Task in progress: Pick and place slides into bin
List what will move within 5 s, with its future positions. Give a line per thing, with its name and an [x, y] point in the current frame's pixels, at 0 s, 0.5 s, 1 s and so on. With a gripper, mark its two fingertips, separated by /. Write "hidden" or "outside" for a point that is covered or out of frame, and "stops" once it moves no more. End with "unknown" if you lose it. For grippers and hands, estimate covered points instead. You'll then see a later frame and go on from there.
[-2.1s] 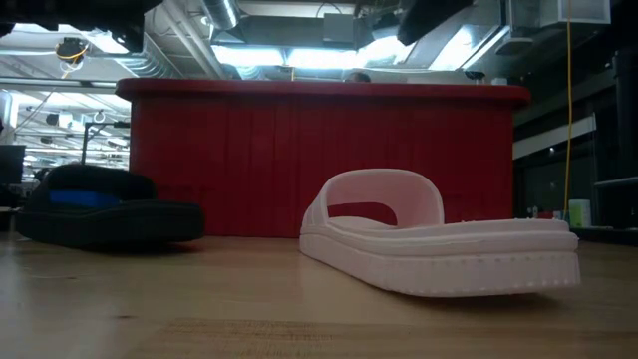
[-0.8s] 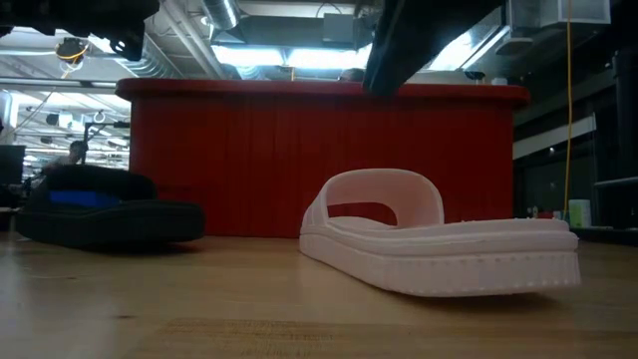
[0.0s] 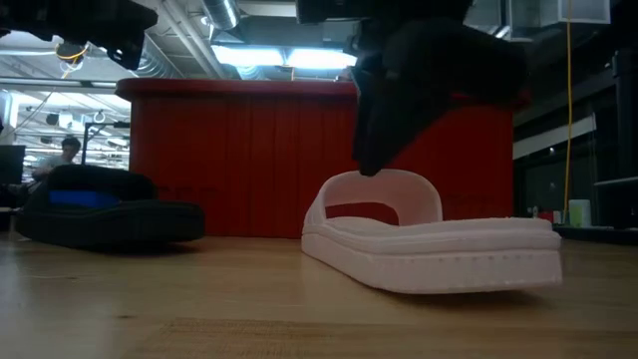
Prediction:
pink slide sandal: [428, 239] [428, 239] [422, 237] [428, 131] [423, 63] [402, 51] [381, 39] [366, 39] [360, 64] [357, 96] hidden
robot's left gripper: [155, 20]/[154, 20] [155, 20]/[154, 20] [155, 19]/[155, 19] [155, 16]/[155, 15] outside outside [175, 6]/[175, 6] [181, 23]/[181, 23] [181, 24]/[181, 24] [180, 35]/[180, 35] [180, 37]/[180, 37]
robot's right gripper: [358, 171]/[352, 158] [365, 182]/[358, 169] [366, 191]/[362, 183] [376, 162]/[375, 161] [359, 24]/[358, 23] outside outside [362, 28]/[362, 28] [359, 49]/[359, 49] [356, 89]/[356, 88] [354, 124]/[355, 123]

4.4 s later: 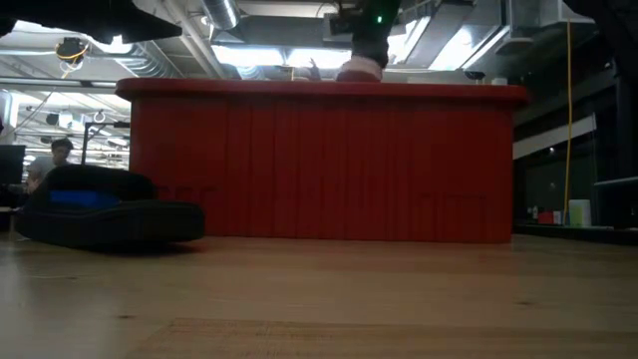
robot's left gripper: [180, 31]/[180, 31] [180, 37]/[180, 37] [179, 39]/[179, 39] [177, 43]/[177, 43] [177, 44]/[177, 44] [174, 47]/[174, 47] [174, 46]/[174, 46] [176, 45]/[176, 45] [176, 42]/[176, 42] stops
robot's right gripper: [356, 81]/[356, 80] [355, 119]/[355, 118] [358, 131]/[358, 130] [366, 161]/[366, 160] [370, 175]/[370, 174] [366, 178]/[366, 177] [364, 183]/[364, 182] [366, 187]/[366, 184] [362, 183]/[362, 180] [353, 157]/[353, 155] [334, 90]/[334, 90]

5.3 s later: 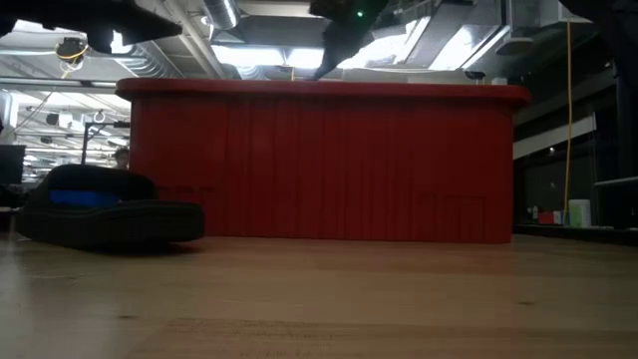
robot's left gripper: [181, 29]/[181, 29] [179, 11]/[179, 11] [153, 22]/[153, 22] [172, 14]/[172, 14] [152, 55]/[152, 55] [79, 116]/[79, 116] [81, 134]/[81, 134] [80, 134]/[83, 135] [101, 147]/[101, 150] [88, 168]/[91, 175] [105, 148]/[107, 154]
robot's right gripper: [315, 72]/[315, 72] [302, 52]/[302, 52] [307, 80]/[307, 80] [345, 51]/[345, 51] [358, 43]/[358, 44] [360, 39]/[359, 41] [361, 44]/[361, 45] stops

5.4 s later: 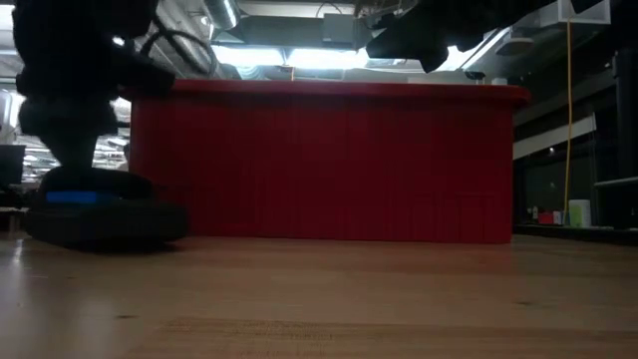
black slide sandal: [104, 211] [104, 211] [104, 211] [104, 211] [102, 210] [113, 161] [132, 87] [166, 57] [203, 33] [239, 9] [237, 16]
robot's left gripper: [84, 167]/[84, 179] [84, 170]/[85, 185] [86, 169]/[87, 183] [87, 170]/[88, 182] [91, 174]/[91, 175] [102, 150]/[102, 150] [142, 83]/[142, 83] outside outside outside [214, 1]/[214, 1]
robot's right gripper: [362, 46]/[361, 48] [361, 46]/[361, 48] [361, 46]/[361, 48] [361, 46]/[361, 47] [361, 46]/[361, 47] [361, 46]/[361, 47] [361, 46]/[361, 47] [361, 46]/[361, 47] [358, 23]/[357, 25] [367, 24]/[367, 24] [363, 51]/[363, 51]

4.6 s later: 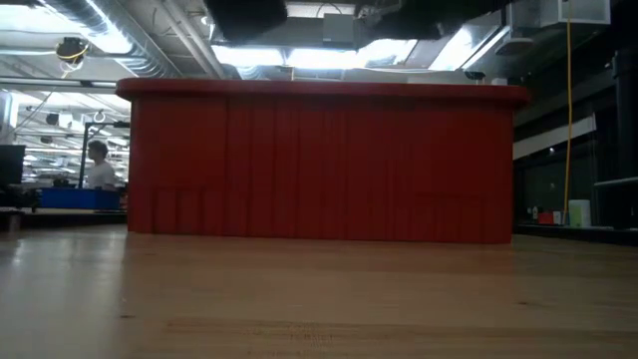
black slide sandal: [244, 6] [236, 18] [262, 29] [302, 36] [302, 65] [282, 92] [275, 108] hidden hidden hidden hidden
robot's left gripper: outside [216, 1]/[217, 1] [242, 13]/[242, 13] [290, 4]/[290, 4] [288, 48]/[288, 48] [278, 78]/[278, 78] [283, 98]/[283, 99] [297, 138]/[297, 139] [301, 157]/[301, 157] [302, 164]/[302, 164] [301, 169]/[301, 169]
robot's right gripper: [366, 30]/[367, 30] [363, 52]/[364, 52] [362, 46]/[362, 46] [362, 38]/[362, 38] [365, 57]/[365, 57] [372, 73]/[372, 73] [375, 77]/[376, 77] stops

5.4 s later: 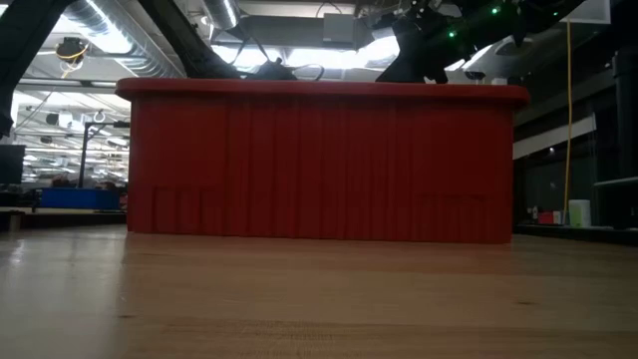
black slide sandal: hidden hidden hidden hidden [21, 158] [40, 209] stops
robot's left gripper: [300, 172]/[300, 173] [301, 170]/[302, 173] [301, 165]/[304, 172] [304, 165]/[308, 170] [306, 165]/[310, 170] [312, 126]/[315, 131] [298, 90]/[298, 90] [297, 67]/[297, 67] outside outside outside
robot's right gripper: [375, 77]/[376, 78] [374, 76]/[375, 76] [373, 74]/[373, 74] [373, 74]/[374, 74] [373, 74]/[374, 75] [373, 75]/[374, 76] [373, 75]/[374, 76] [365, 47]/[365, 47] outside outside outside

